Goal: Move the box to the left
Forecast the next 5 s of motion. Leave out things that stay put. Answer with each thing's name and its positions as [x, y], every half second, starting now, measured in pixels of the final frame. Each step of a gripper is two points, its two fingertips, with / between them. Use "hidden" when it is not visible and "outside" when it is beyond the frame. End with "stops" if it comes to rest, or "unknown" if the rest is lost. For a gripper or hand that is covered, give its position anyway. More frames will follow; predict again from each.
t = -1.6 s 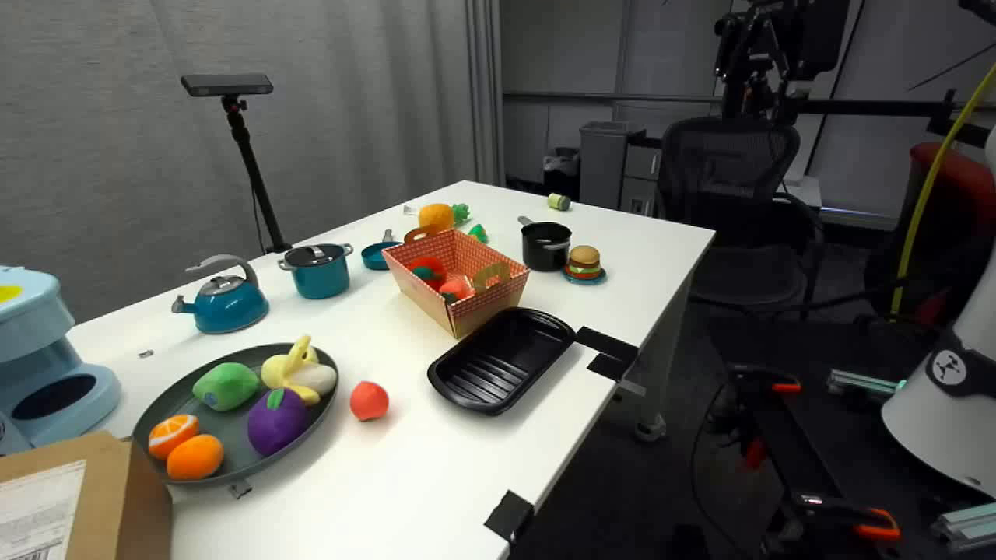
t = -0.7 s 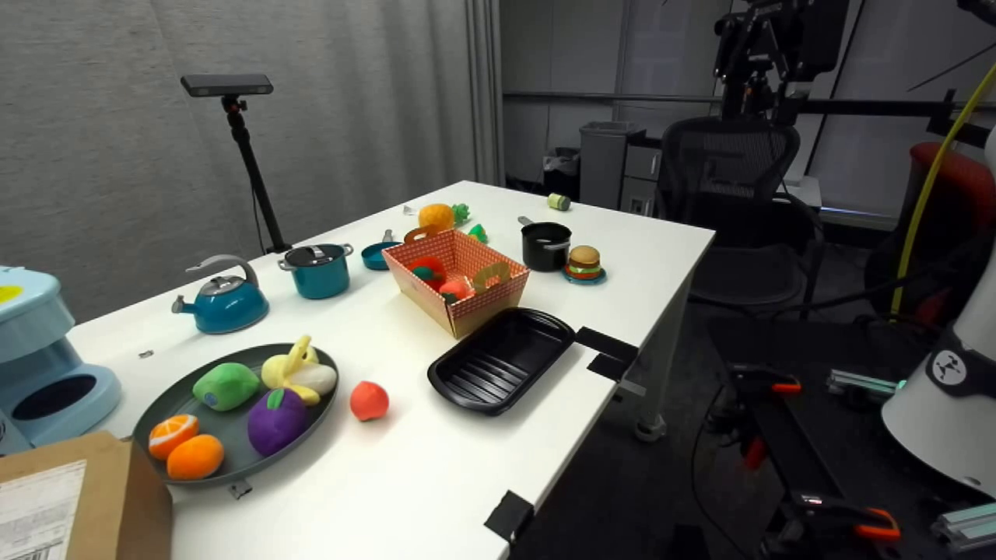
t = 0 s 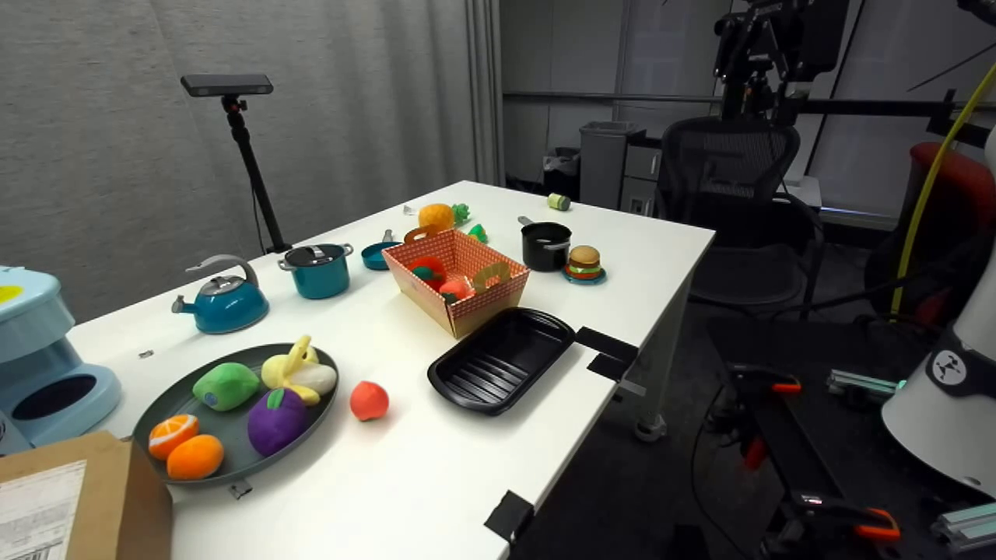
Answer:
gripper: [729, 118]/[777, 125] [729, 121]/[776, 128] [741, 127]/[789, 134] [729, 122]/[775, 130] [610, 138]/[629, 158] [520, 158]/[509, 185] [509, 170]/[490, 198] [505, 197]/[487, 224] [485, 216]/[469, 243] [467, 221]/[453, 250] [472, 239]/[462, 268]

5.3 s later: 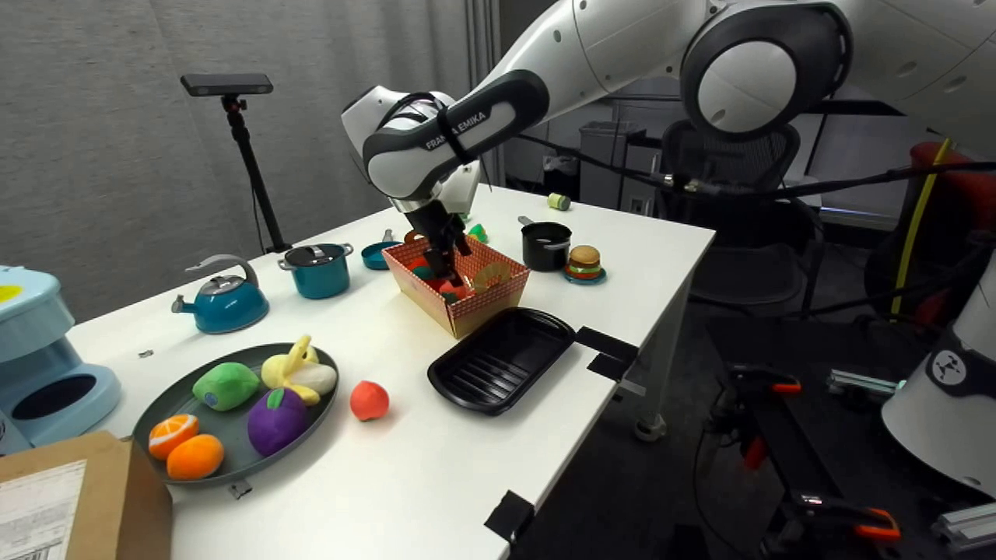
red checkered box: [456, 282] [456, 282] [456, 282] [454, 283] [452, 283] [452, 283] [449, 285] [441, 289] stops
red plush strawberry: [428, 274] [428, 274] [428, 274] [427, 275] [426, 275] [425, 275] [421, 277] [412, 280] stops
pink plush fruit: [456, 289] [456, 289] [456, 289] [456, 289] [455, 289] [454, 289] [449, 291] [439, 296] stops
gripper: [468, 253]/[461, 282] [462, 258]/[456, 286] [456, 261]/[448, 287] [453, 268]/[441, 293] [458, 271]/[445, 295] [459, 272]/[445, 296] [449, 277]/[437, 298] [423, 291]/[419, 297] [412, 291]/[412, 291] [407, 289]/[406, 289] [402, 270]/[402, 270]

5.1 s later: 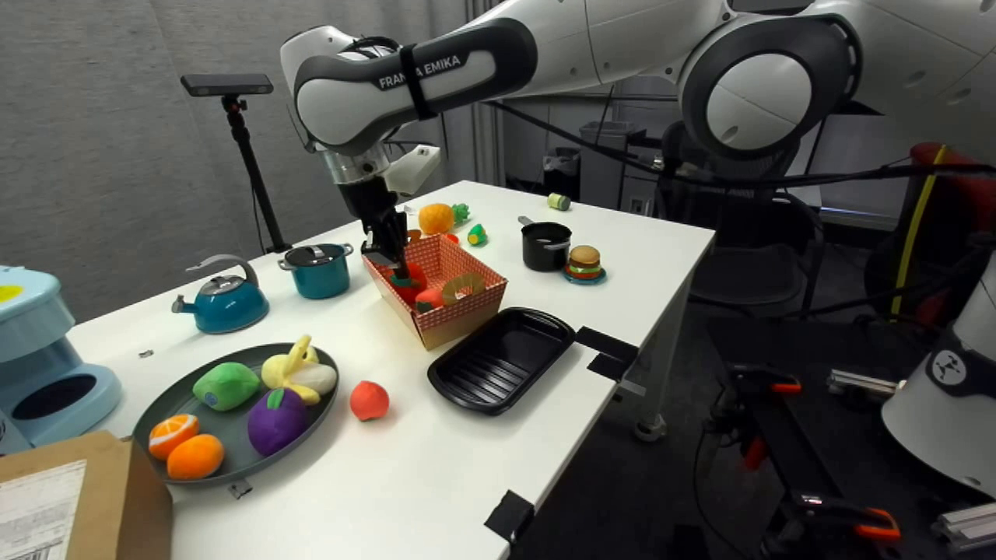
red checkered box: [436, 291] [434, 292] [412, 307] [378, 330] [367, 335] [334, 352] stops
red plush strawberry: [408, 280] [408, 280] hidden [339, 323] [332, 329] [337, 359] stops
pink plush fruit: [433, 297] [433, 297] hidden [396, 340] [394, 347] [394, 369] stops
small round red toy fruit: [369, 401] [369, 401] [369, 401] [369, 401] [365, 405] [339, 435] stops
purple plush fruit: [277, 422] [277, 422] [277, 422] [277, 422] [273, 423] [240, 438] stops
plush peeled banana: [297, 372] [297, 372] [297, 372] [297, 372] [293, 377] [274, 407] stops
gripper: [405, 274]/[405, 274] [432, 308]/[432, 308] [423, 335]/[423, 336] [401, 361]/[401, 361] [396, 369]/[396, 369] [429, 386]/[429, 387] [464, 377]/[464, 377] [479, 354]/[479, 355] [474, 334]/[473, 337] [467, 300]/[460, 331] [487, 224]/[482, 275]

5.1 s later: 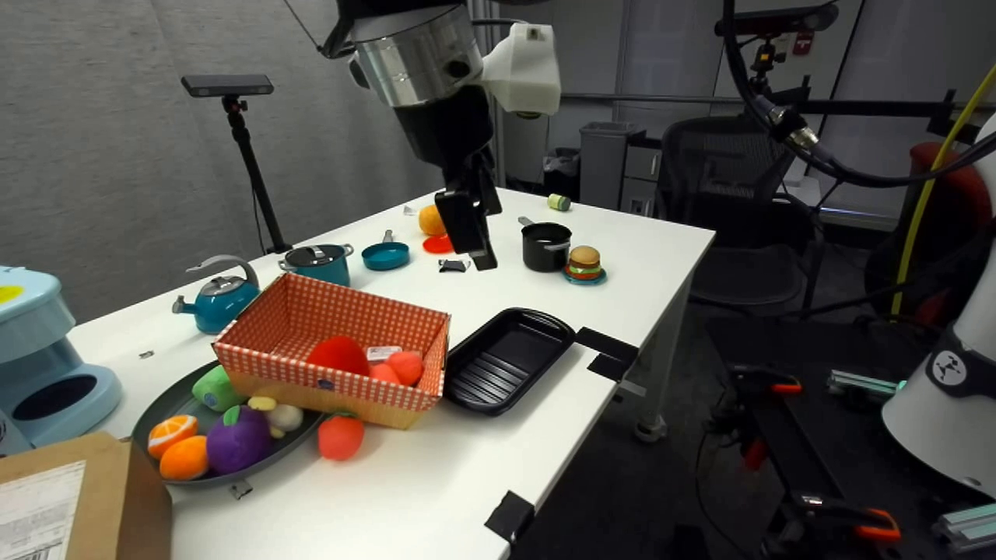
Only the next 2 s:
gripper: [492, 213]/[486, 264] [529, 154]/[513, 205] [578, 144]/[549, 194] [629, 148]/[590, 196] [653, 155]/[612, 201]

